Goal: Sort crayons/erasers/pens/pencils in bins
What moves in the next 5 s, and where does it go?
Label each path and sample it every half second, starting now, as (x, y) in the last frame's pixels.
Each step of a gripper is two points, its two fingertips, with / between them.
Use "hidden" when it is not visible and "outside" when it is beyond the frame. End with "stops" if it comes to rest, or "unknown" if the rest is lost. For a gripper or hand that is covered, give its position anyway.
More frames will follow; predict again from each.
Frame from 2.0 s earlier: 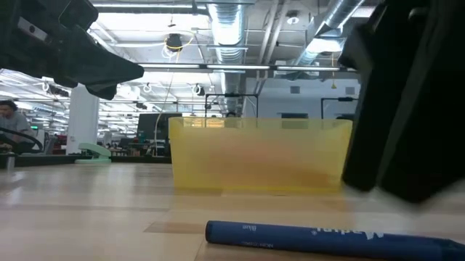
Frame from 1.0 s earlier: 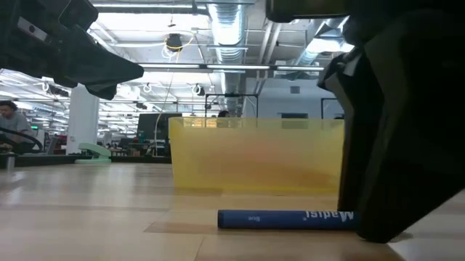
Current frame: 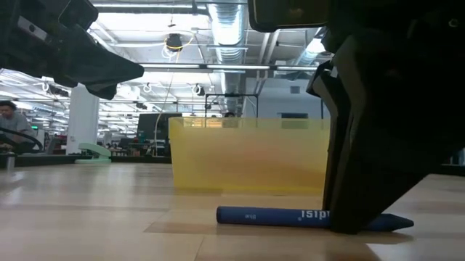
blue crayon: (315, 219) (312, 213) (311, 210) (310, 209) (310, 209) (310, 209) (309, 198) (308, 184) (311, 161) (305, 46) hidden
robot's right gripper: (326, 233)/(320, 224) (324, 222)/(321, 215) (318, 223)/(315, 211) (313, 222)/(311, 209) (312, 221)/(310, 209) (311, 220)/(308, 208) (305, 217)/(303, 212) (307, 215)/(305, 212) (323, 169)/(322, 168) (310, 55)/(308, 58) (247, 97)/(247, 97)

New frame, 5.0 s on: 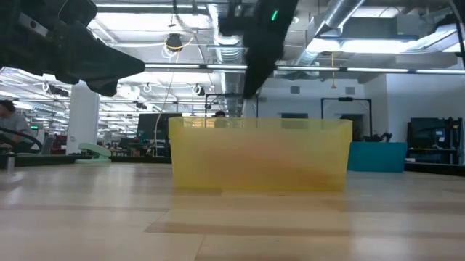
robot's left gripper: (144, 67)/(144, 67) (144, 68)/(144, 68) (143, 75)/(143, 75) (139, 87)/(139, 87) (132, 112)/(132, 112) (56, 104)/(56, 104) outside outside outside outside outside
robot's right gripper: (247, 97)/(247, 97) (242, 148)/(242, 147) (240, 147)/(240, 146) (250, 118)/(250, 118) (254, 93)/(254, 93) (256, 73)/(256, 73) (242, 70)/(242, 71) (240, 71)/(240, 71) (247, 68)/(247, 68) (249, 68)/(249, 68) (250, 71)/(250, 71)

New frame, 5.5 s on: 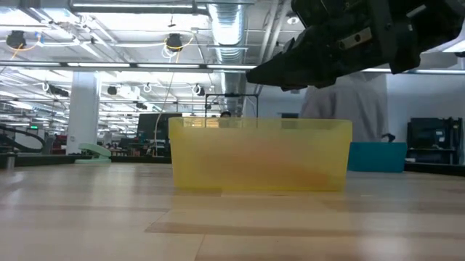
purple eraser: hidden hidden (8, 180) (4, 196) (4, 196) (4, 196) (5, 192) (56, 159) (145, 115) (208, 154) (230, 178)
robot's left gripper: outside outside (20, 149)/(19, 149) outside outside outside outside (19, 170)/(12, 172) (136, 121)/(137, 122) (186, 86)/(187, 86) (153, 102)/(153, 102)
robot's right gripper: (251, 74)/(250, 74) (250, 74)/(250, 74) (245, 62)/(245, 62) (250, 71)/(249, 71) (252, 78)/(251, 78) (253, 80)/(252, 80) (257, 88)/(256, 88) (268, 93)/(267, 94) (239, 58)/(241, 74) (225, 47)/(231, 72) (247, 105)/(248, 114)

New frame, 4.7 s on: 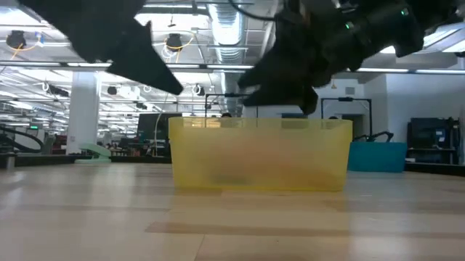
purple eraser: (230, 178) (230, 178) (230, 178) (230, 178) (230, 178) (230, 178) (232, 178) (237, 178) (243, 179) stops
translucent yellow bin: (260, 154) (260, 154) (260, 154) (260, 154) (260, 154) (260, 154) (262, 154) (264, 154) (269, 154) stops
robot's left gripper: (181, 91)/(181, 91) (139, 100)/(139, 100) (125, 99)/(125, 99) (134, 58)/(134, 58) (131, 41)/(131, 41) (131, 48)/(131, 48) (129, 56)/(129, 56) stops
robot's right gripper: (236, 82)/(242, 100) (243, 99)/(243, 104) (217, 110)/(217, 111) (197, 27)/(198, 29) (224, 77)/(224, 79) (223, 145)/(224, 146) (211, 170)/(222, 173) (213, 169)/(234, 176) (228, 159)/(249, 167) (226, 160)/(248, 166) (229, 172)/(248, 176)

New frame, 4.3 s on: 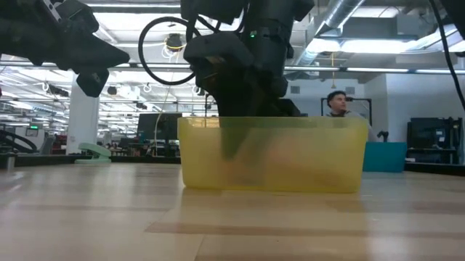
purple eraser: (247, 179) (246, 179) (246, 178) (246, 178) (246, 178) (246, 178) (246, 178) (256, 177) stops
robot's right gripper: (228, 160)/(250, 167) (224, 160)/(244, 165) (231, 174)/(247, 177) (234, 176)/(237, 176) (225, 157)/(234, 160) (223, 153)/(243, 160) (221, 151)/(245, 161) (228, 167)/(252, 172) (221, 146)/(246, 154) (216, 137)/(240, 150) (223, 147)/(248, 156)

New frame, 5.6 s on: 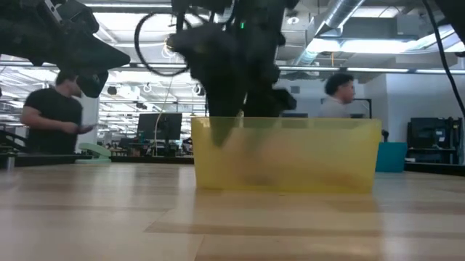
robot's right gripper: (218, 149)/(247, 158) (234, 118)/(251, 129) (234, 146)/(251, 150) (239, 168)/(256, 171) (238, 168)/(245, 169) (237, 167)/(247, 170) (238, 166)/(240, 166) (241, 169)/(246, 170) (233, 167)/(245, 170) (237, 177)/(239, 177) (235, 160)/(236, 161)

